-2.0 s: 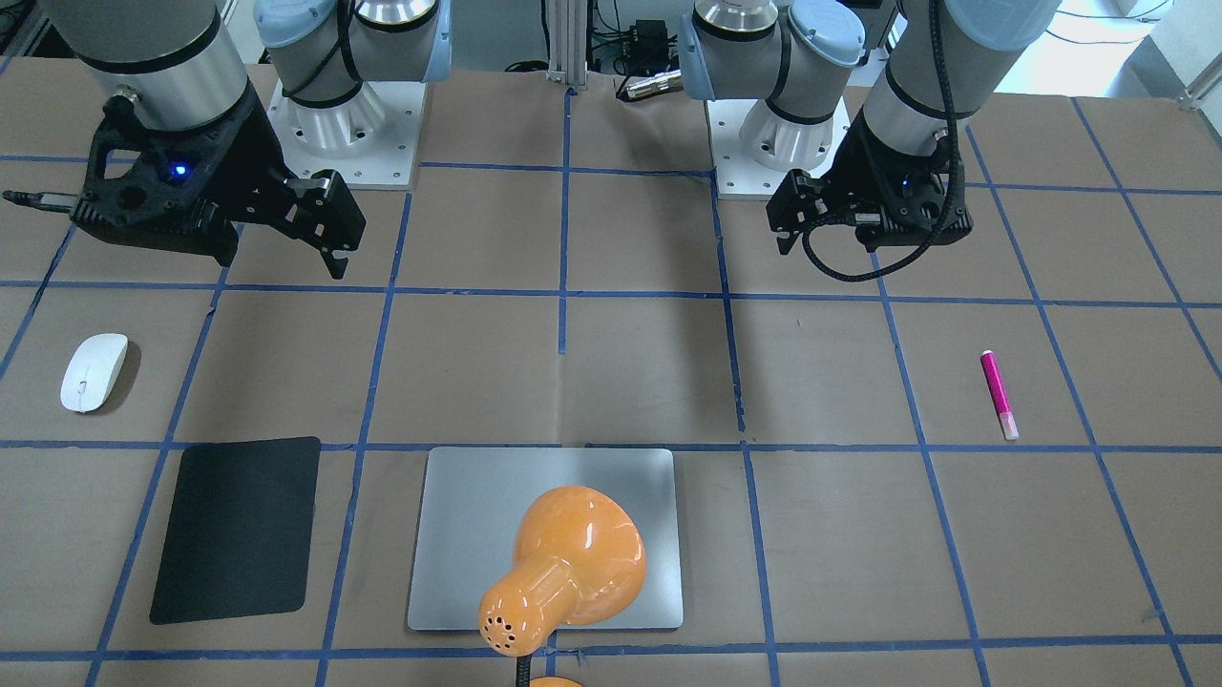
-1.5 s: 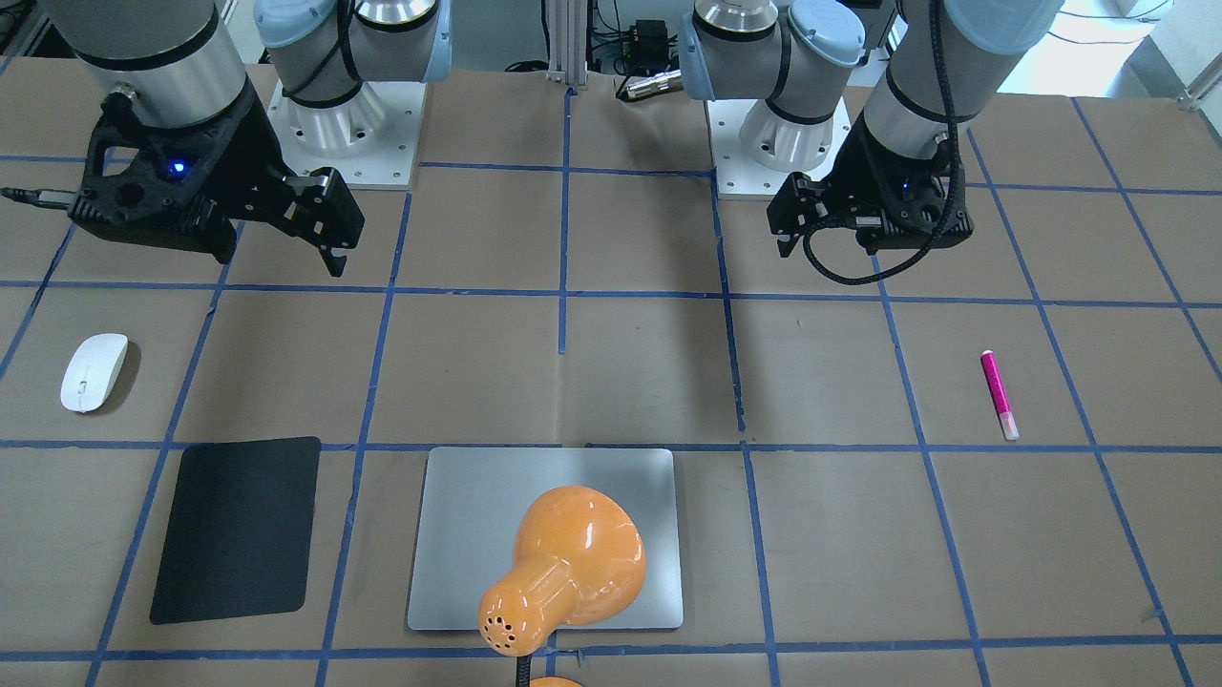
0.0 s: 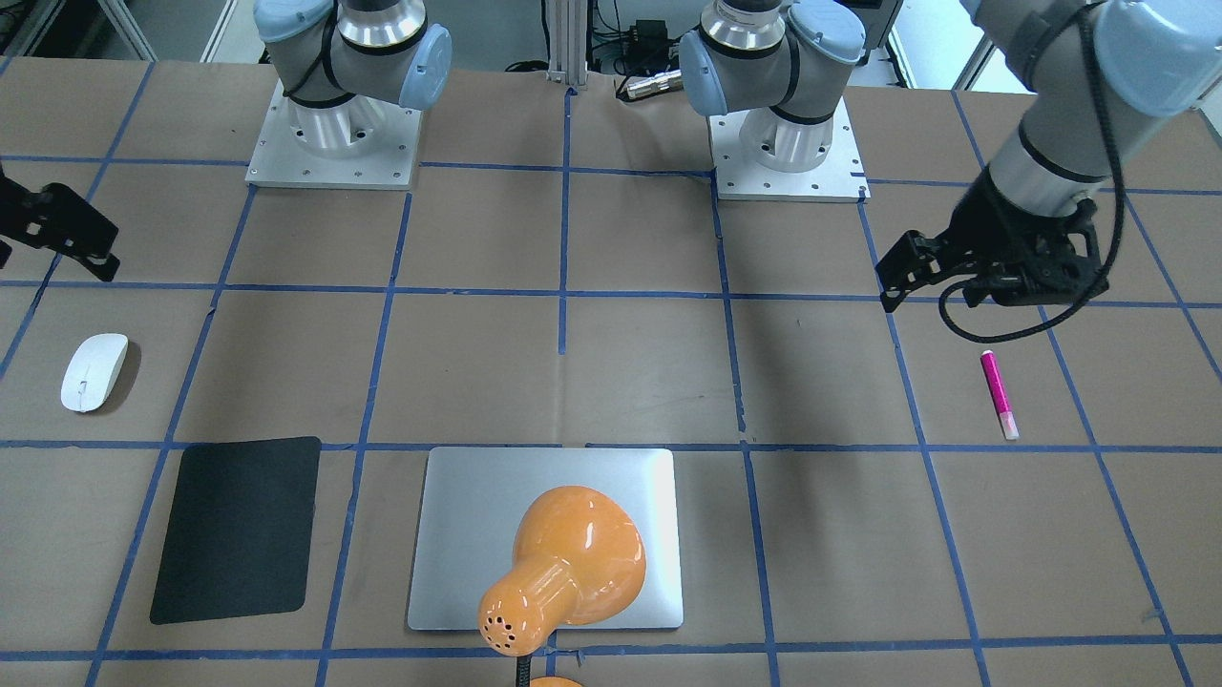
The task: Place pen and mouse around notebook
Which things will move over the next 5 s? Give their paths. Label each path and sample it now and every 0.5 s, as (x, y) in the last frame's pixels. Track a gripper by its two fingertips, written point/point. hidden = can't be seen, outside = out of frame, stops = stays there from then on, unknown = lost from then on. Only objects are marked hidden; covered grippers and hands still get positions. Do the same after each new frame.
white computer mouse: (94, 372) (94, 372) (94, 372) (94, 372) (94, 372) (94, 372) (87, 385) (79, 401) (108, 436) (193, 501) (224, 519)
pink pen: (999, 395) (999, 395) (999, 395) (999, 395) (999, 395) (999, 395) (1001, 394) (1003, 394) (991, 395) (956, 401) (865, 399)
robot's left gripper: (963, 302)/(888, 306) (1060, 316)/(994, 316) (1068, 359)/(1007, 360) (1051, 390)/(991, 389) (1033, 400)/(976, 399) (1017, 408)/(987, 407) (1012, 409)/(989, 408) (1006, 409)/(995, 408) (1014, 405)/(1004, 405) (976, 414)/(965, 415) (886, 411)/(877, 415)
robot's right gripper: (109, 271)/(9, 260) (30, 262)/outside (70, 294)/outside (110, 333)/(39, 330) (124, 368)/(56, 369) (130, 374)/(65, 375) (123, 375)/(79, 376) (106, 379)/(59, 380) (135, 439)/(81, 444) (230, 507)/(177, 512) (264, 520)/(214, 522)

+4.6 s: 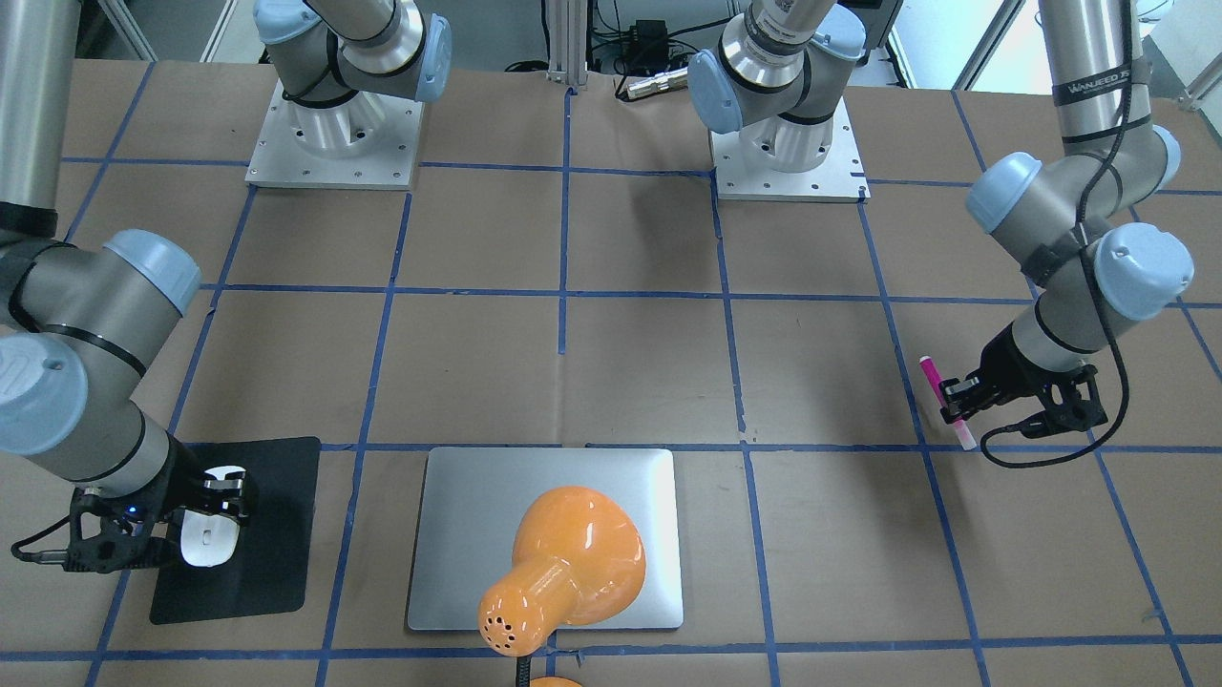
white computer mouse: (214, 517) (227, 520) (239, 523) stops
pink pen: (947, 403) (839, 398) (736, 393) (688, 387) (639, 381) (594, 377) (575, 386) (557, 394) stops
robot's left gripper: (955, 415)/(944, 417) (863, 410)/(854, 415) (748, 399)/(741, 407) (691, 388)/(686, 398) (650, 377)/(648, 387) (609, 375)/(607, 385) (579, 385)/(578, 395) (574, 383)/(572, 395) (571, 372)/(567, 399) (600, 361)/(570, 410) (684, 383)/(627, 415)
robot's right gripper: (244, 515)/(192, 519) (266, 520)/(217, 523) (268, 524)/(214, 527) (249, 510)/(167, 512) (230, 408)/(135, 408) (318, 312)/(215, 303) (376, 272)/(275, 263) (370, 263)/(270, 255) (327, 267)/(225, 258) stops

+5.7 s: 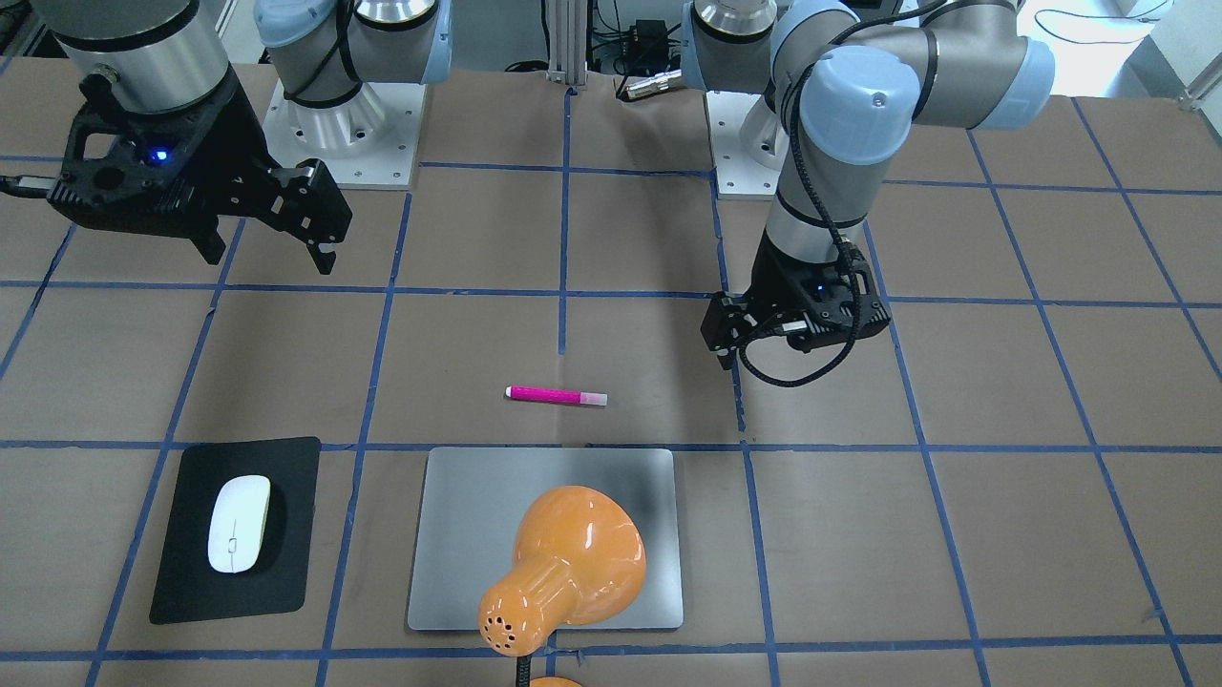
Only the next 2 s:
robot's left gripper: (796, 350)/(725, 365) (895, 297)/(815, 300) (912, 258)/(828, 249) (886, 241)/(802, 236) (877, 234)/(793, 228)

